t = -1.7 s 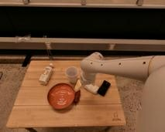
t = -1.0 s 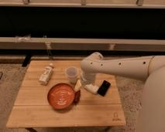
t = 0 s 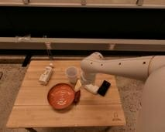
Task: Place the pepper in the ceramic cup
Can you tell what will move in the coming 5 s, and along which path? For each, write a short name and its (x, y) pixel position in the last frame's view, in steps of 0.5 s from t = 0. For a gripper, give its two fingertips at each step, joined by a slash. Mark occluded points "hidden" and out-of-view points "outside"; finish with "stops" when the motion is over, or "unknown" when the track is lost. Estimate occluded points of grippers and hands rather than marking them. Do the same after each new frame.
orange-red bowl: (61, 96) (61, 96) (61, 96) (61, 96) (61, 96) (60, 96) (58, 96) (54, 96) stops
robot's right gripper: (77, 90)/(92, 84) (77, 90)/(92, 84) (76, 89)/(92, 83) (77, 92)/(92, 85) (77, 93)/(91, 86) (75, 94)/(89, 86) (74, 95)/(87, 86) (69, 96)/(82, 87) (66, 98)/(79, 88) (72, 94)/(85, 87) (72, 95)/(85, 88)

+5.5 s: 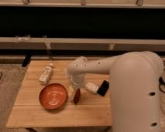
dark red pepper: (77, 96) (77, 96) (77, 97) (78, 97) (81, 97) (82, 92) (81, 83) (80, 74) (76, 69) (73, 67) (71, 67)
robot's right gripper: (70, 97)/(84, 89) (69, 99)/(82, 90) (70, 99)/(82, 91) (74, 96)/(79, 93) (77, 93)/(78, 93) (80, 88)/(81, 88) (79, 77)/(80, 76) (78, 70)/(79, 70) (74, 65)/(75, 65) (71, 63)/(72, 62) (67, 64)/(72, 61)

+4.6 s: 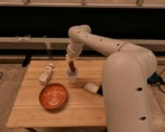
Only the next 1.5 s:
dark red pepper: (72, 67) (71, 67) (70, 69) (73, 73)
robot's right gripper: (70, 62)/(71, 62) (66, 64)/(73, 62) (62, 67)/(75, 62) (62, 67)/(76, 62)

